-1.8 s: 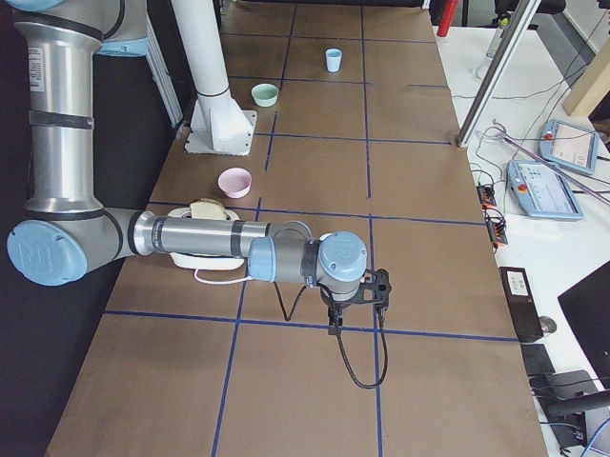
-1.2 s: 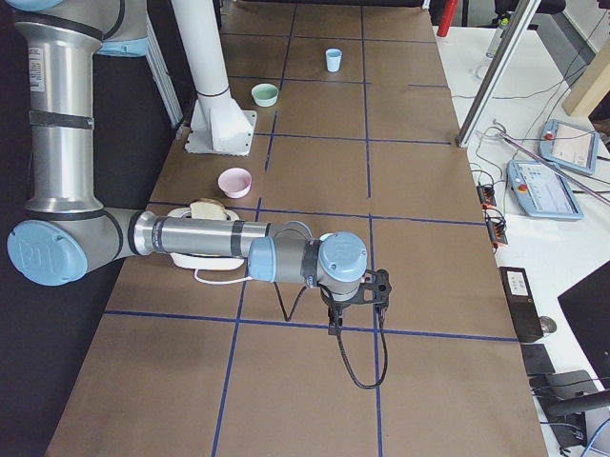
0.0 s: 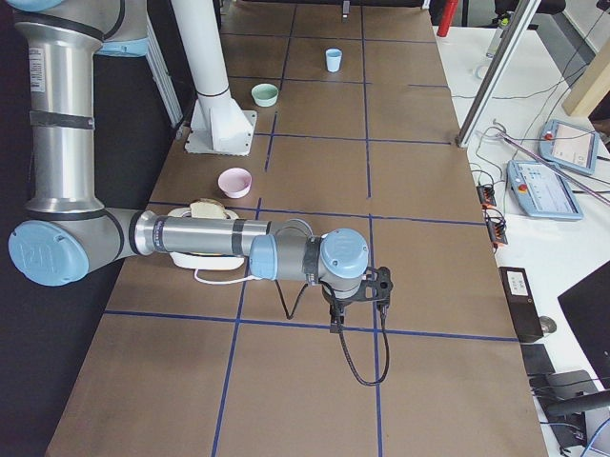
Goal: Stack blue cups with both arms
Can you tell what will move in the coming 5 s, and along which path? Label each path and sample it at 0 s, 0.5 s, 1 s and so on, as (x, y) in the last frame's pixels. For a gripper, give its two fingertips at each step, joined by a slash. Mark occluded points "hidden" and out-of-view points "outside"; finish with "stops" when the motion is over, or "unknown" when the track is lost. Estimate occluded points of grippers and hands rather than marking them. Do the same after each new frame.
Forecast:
light blue cup: (334, 60) (334, 60) (334, 60) (333, 60) (332, 59) (332, 62) (331, 77) (329, 93) (326, 114) (324, 126) (323, 126)
robot's left gripper: (341, 11)/(343, 20) (335, 34)/(337, 43) (331, 43)/(334, 51) (330, 47)/(332, 56) (329, 53)/(329, 56) (331, 53)/(331, 53) (337, 61)/(337, 61) (323, 92)/(323, 92) (320, 113)/(320, 113) (319, 118)/(320, 120) (324, 100)/(327, 109)
robot's right gripper: (339, 288)/(336, 323) (339, 288)/(337, 323) (339, 287)/(337, 322) (339, 287)/(337, 321) (340, 286)/(337, 321) (340, 286)/(338, 321) (342, 281)/(340, 315) (354, 239)/(353, 270) (356, 215)/(356, 243) stops

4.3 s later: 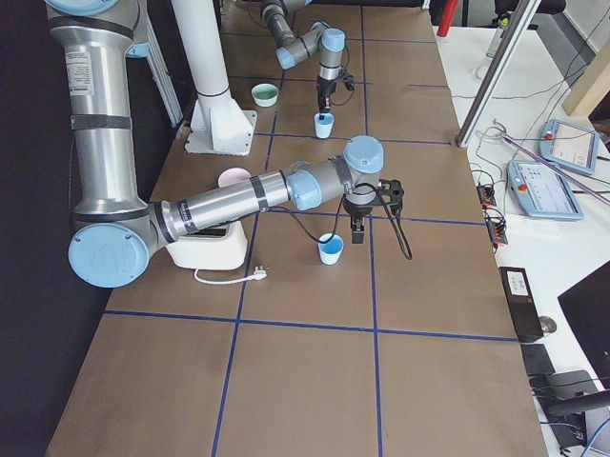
light blue cup: (330, 248) (330, 248) (330, 248) (330, 248) (330, 248) (330, 248) (334, 234) (343, 203) (352, 173) (340, 147) (329, 121)
robot's left gripper: (319, 118)/(320, 119) (320, 110)/(323, 117) (328, 88)/(332, 98) (341, 67)/(344, 76) (357, 35)/(359, 42) (364, 22)/(366, 28) (362, 18)/(362, 26) (361, 13)/(358, 21) (355, 10)/(351, 18) (353, 8)/(349, 17) (351, 4)/(347, 12)
robot's right gripper: (355, 213)/(356, 240) (355, 213)/(355, 241) (354, 215)/(354, 242) (347, 232)/(346, 259) (340, 242)/(338, 268) (332, 245)/(330, 270) (330, 252)/(329, 265) (336, 239)/(336, 240) (348, 179)/(348, 180) (338, 130)/(338, 130) (325, 119)/(325, 120)

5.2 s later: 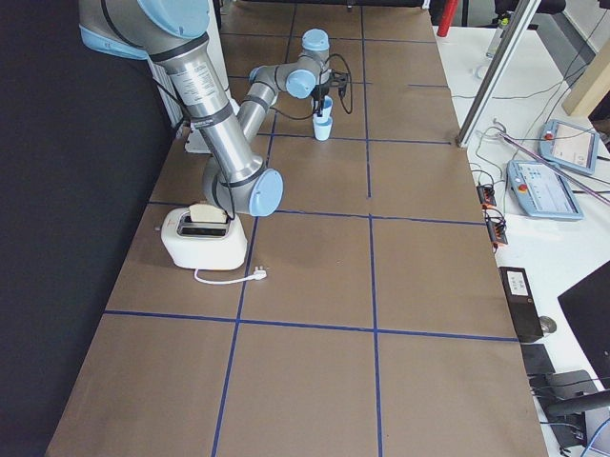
light blue cup: (323, 109) (323, 109) (322, 109) (322, 113) (323, 122) stops
robot's left gripper: (351, 3)/(347, 11) (350, 2)/(346, 10) (349, 2)/(346, 10) (349, 2)/(346, 10) (349, 2)/(346, 10) outside/(347, 7) outside/(348, 5) outside/(348, 4) outside/(348, 4) outside/(347, 2) outside
robot's right gripper: (320, 116)/(320, 117) (318, 115)/(318, 115) (320, 115)/(320, 115) (321, 112)/(320, 116) (322, 104)/(320, 120) (336, 126)/(335, 144) (348, 173)/(352, 193) (346, 233)/(351, 259) (340, 258)/(343, 289) (333, 281)/(333, 314) (330, 297)/(331, 331)

